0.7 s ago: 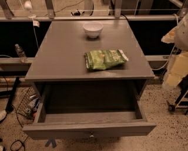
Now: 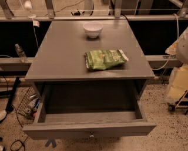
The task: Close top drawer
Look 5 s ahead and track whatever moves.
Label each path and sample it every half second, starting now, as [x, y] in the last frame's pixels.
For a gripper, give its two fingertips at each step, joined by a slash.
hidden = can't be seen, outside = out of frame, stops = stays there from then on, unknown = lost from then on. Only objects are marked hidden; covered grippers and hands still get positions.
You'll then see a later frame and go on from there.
grey wooden top drawer: [90, 113] [90, 113] [90, 113] [90, 113] [90, 113] [90, 113] [90, 113] [90, 112] [90, 112] [90, 111] [90, 109]
robot gripper with yellow fingers: [166, 52]/[170, 101] [168, 98]/[166, 134] outside outside outside outside outside outside outside [127, 136]/[127, 140] [123, 132]/[123, 136]

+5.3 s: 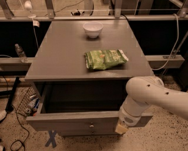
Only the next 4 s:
grey wooden top drawer: [90, 107] [90, 107] [90, 105] [90, 102] [90, 99] [90, 97] stops
robot gripper with yellow fingers: [120, 129]/[119, 133] [119, 129]/[119, 133] [116, 125]/[115, 129] [112, 120]/[111, 123] [109, 114]/[108, 116] [106, 109]/[106, 112] [106, 107]/[105, 110] [114, 111]/[113, 114] [122, 114]/[121, 117]

